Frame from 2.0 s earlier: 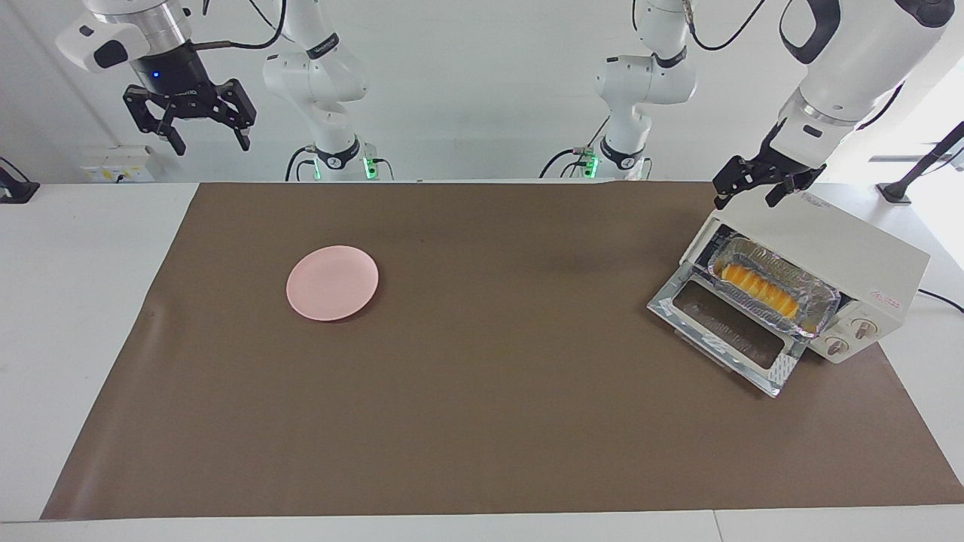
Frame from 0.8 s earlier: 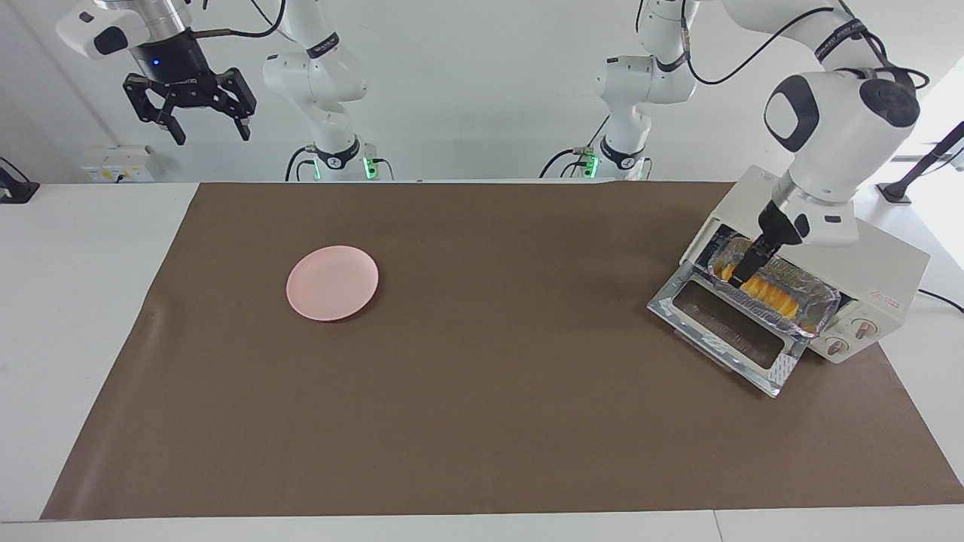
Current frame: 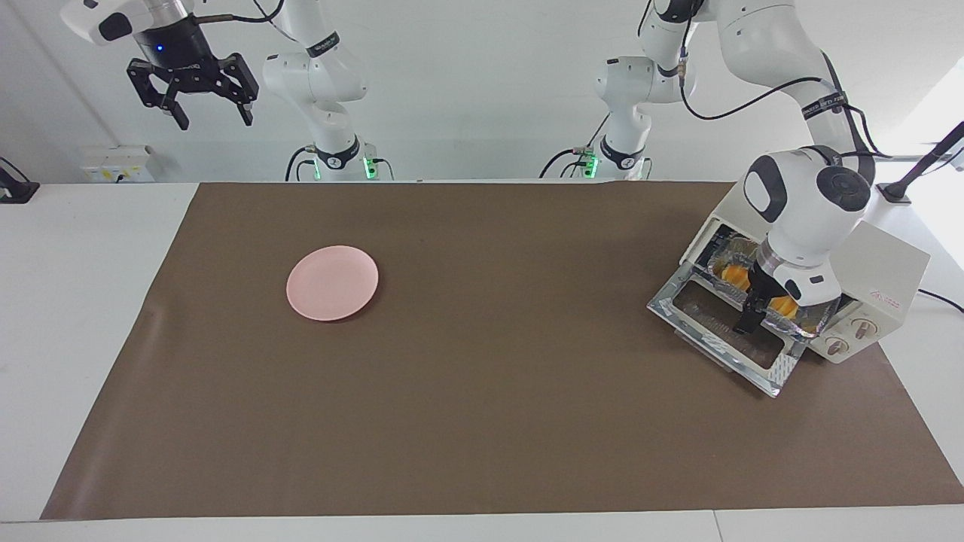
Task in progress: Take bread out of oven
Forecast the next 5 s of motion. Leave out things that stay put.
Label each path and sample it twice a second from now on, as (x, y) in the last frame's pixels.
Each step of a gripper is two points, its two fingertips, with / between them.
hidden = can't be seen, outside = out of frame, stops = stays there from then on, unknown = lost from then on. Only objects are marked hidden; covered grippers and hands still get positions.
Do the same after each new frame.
foil tray: (770, 286) (769, 286) (751, 300) (682, 322) (583, 321) (541, 325) stops
yellow ridged bread: (758, 289) (757, 289) (738, 302) (666, 321) (569, 326) (532, 330) stops
robot's left gripper: (741, 330)/(752, 297) (735, 334)/(744, 303) (734, 323)/(737, 317) (639, 337)/(640, 337) (530, 325)/(530, 325) (505, 324)/(522, 322) (640, 309)/(683, 296) (741, 240)/(783, 228) (729, 217)/(772, 208) (727, 215)/(772, 207) (719, 209)/(765, 203)
robot's right gripper: (187, 125)/(247, 122) (188, 126)/(247, 122) (188, 126)/(247, 122) (188, 119)/(247, 116) (189, 116)/(249, 113) (192, 135)/(250, 132) (207, 155)/(263, 151) (354, 237)/(405, 233) (468, 312)/(514, 313) (487, 337)/(530, 336) (502, 343)/(526, 342)

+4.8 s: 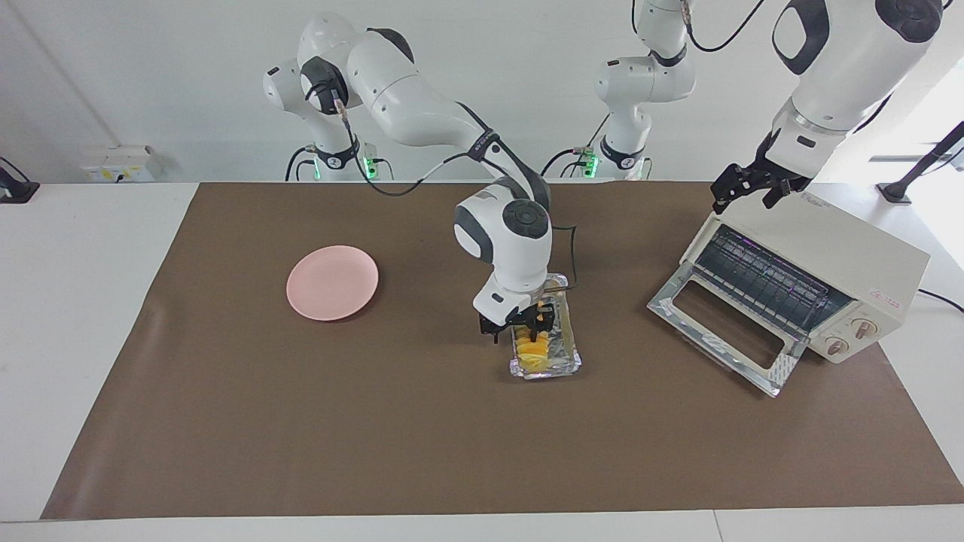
foil tray: (539, 325) (536, 329) (516, 339) (425, 363) (334, 386) (318, 393) (318, 388) (318, 387) (319, 384) stops
yellow ridged bread: (530, 330) (525, 333) (504, 342) (413, 366) (322, 389) (311, 395) (314, 392) (315, 391) (317, 387) (316, 358) (315, 297)
robot's right gripper: (497, 341)/(531, 340) (510, 346)/(513, 345) (491, 353)/(492, 353) (382, 376)/(384, 376) (293, 411)/(295, 410) (284, 407)/(305, 401) (291, 392)/(340, 379) (297, 399)/(343, 386) (312, 400)/(327, 395) (311, 372)/(317, 370) (308, 312)/(314, 310)

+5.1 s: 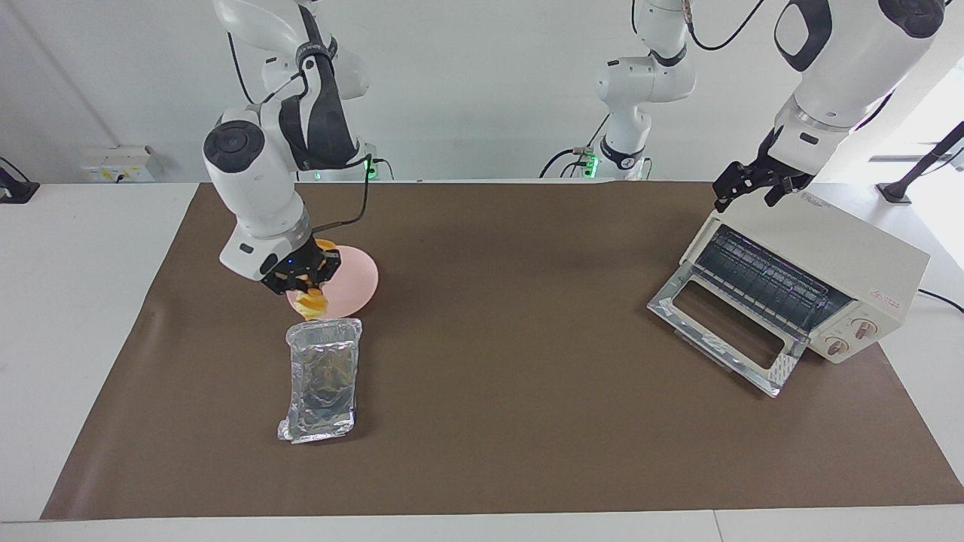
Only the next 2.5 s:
yellow ridged bread: (315, 280) (323, 250) (334, 263) (337, 275) stops
robot's right gripper: (311, 295)/(318, 293) (326, 256)/(332, 254) (338, 275)/(343, 274) (335, 285)/(350, 282) (307, 270)/(351, 260) (247, 217)/(301, 208)

